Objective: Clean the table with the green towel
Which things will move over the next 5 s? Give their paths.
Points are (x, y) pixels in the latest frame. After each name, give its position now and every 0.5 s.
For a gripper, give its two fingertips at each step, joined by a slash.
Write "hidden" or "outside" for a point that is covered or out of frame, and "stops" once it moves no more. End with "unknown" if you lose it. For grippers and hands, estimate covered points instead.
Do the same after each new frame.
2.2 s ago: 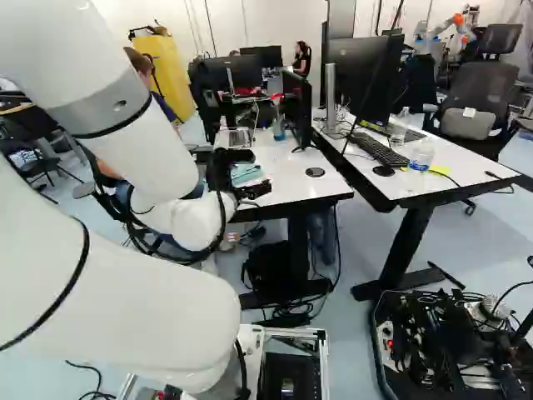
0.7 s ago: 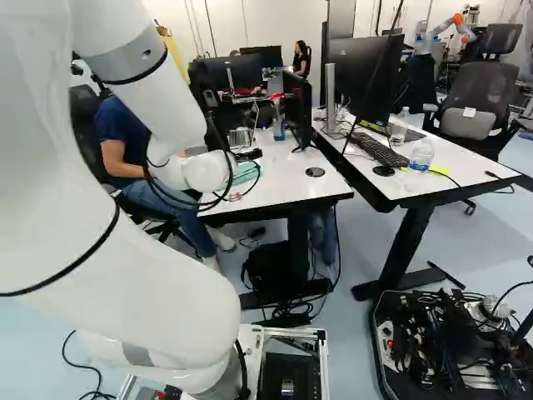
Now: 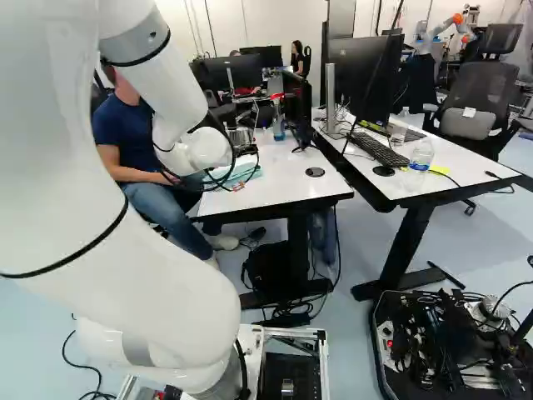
robot's right gripper: (221, 165)/(252, 154) (225, 172)/(255, 157) (231, 171)/(260, 156) (228, 165)/(259, 156) (221, 161)/(253, 156) (225, 165)/(255, 161) (227, 172)/(256, 168) (229, 173)/(255, 170) (241, 174)/(245, 173) (241, 170)/(243, 169) (240, 162)/(241, 162)

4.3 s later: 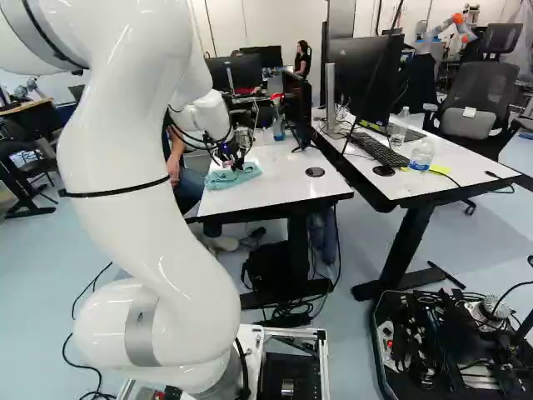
green towel: (233, 175) (236, 169) (239, 164) (246, 159) (254, 154) (260, 151) (263, 153) (263, 156) stops
robot's right gripper: (242, 172)/(243, 172) (240, 165)/(242, 165) (242, 155)/(244, 155) (250, 147)/(251, 147) (258, 143)/(259, 143) (266, 139)/(267, 139) (268, 142)/(269, 142) (268, 149)/(270, 149) (268, 151)/(270, 151) (268, 153)/(270, 153) (268, 157)/(270, 157)

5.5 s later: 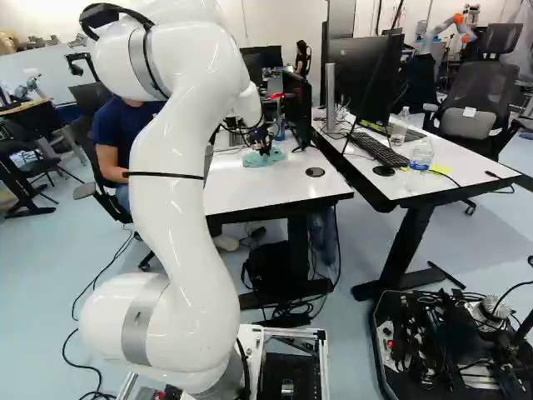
robot's right gripper: (268, 158)/(270, 158) (273, 155)/(274, 155) (273, 151)/(274, 151) (274, 151)/(275, 151) (275, 155)/(276, 155) (274, 160)/(275, 160) (272, 165)/(274, 165) (272, 169)/(273, 169) (271, 164)/(272, 164) (268, 159)/(270, 159) (266, 154)/(267, 154)

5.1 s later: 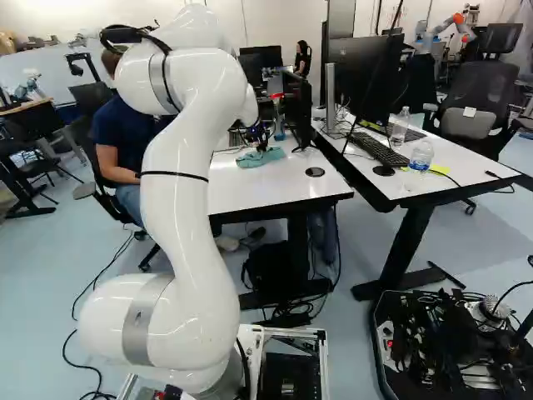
green towel: (261, 157) (258, 157) (256, 157) (254, 160) (251, 163) (251, 167) (251, 166) (251, 165) (251, 166) (253, 168) (248, 169)
robot's right gripper: (265, 153)/(267, 153) (263, 150)/(264, 150) (261, 153)/(262, 153) (260, 158)/(261, 158) (258, 163)/(259, 162) (256, 167)/(257, 167) (254, 162)/(256, 161) (252, 157)/(253, 157) (252, 156)/(254, 155) (255, 158)/(257, 158) (250, 158)/(252, 158)

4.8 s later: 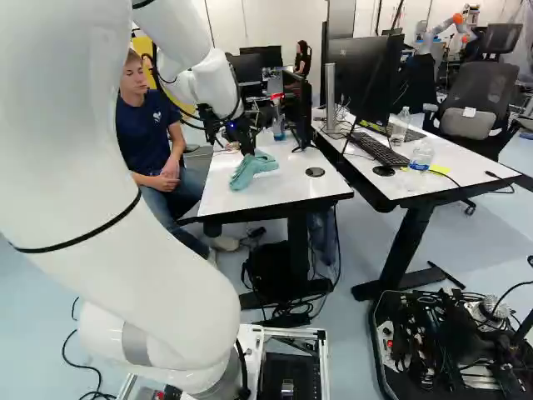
green towel: (252, 168) (242, 169) (239, 174) (235, 180) stops
robot's right gripper: (254, 158)/(256, 158) (244, 158)/(245, 158) (235, 159)/(236, 159) (228, 160)/(238, 158) (215, 158)/(248, 153) (213, 155)/(247, 150) (213, 159)/(249, 154) (215, 161)/(251, 156) (216, 163)/(252, 158) (218, 165)/(254, 161) (222, 169)/(257, 166)

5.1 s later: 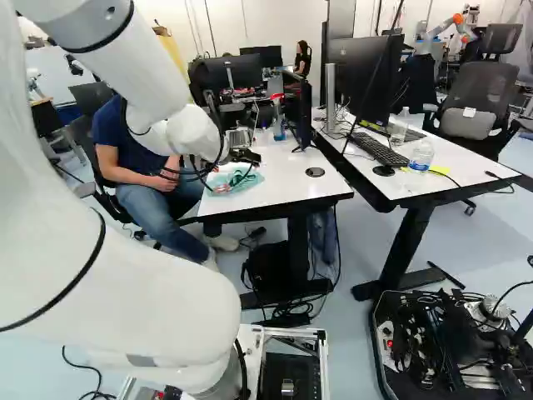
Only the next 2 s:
robot's right gripper: (223, 170)/(257, 167) (226, 175)/(261, 173) (229, 179)/(264, 177) (230, 181)/(266, 181) (230, 183)/(267, 183)

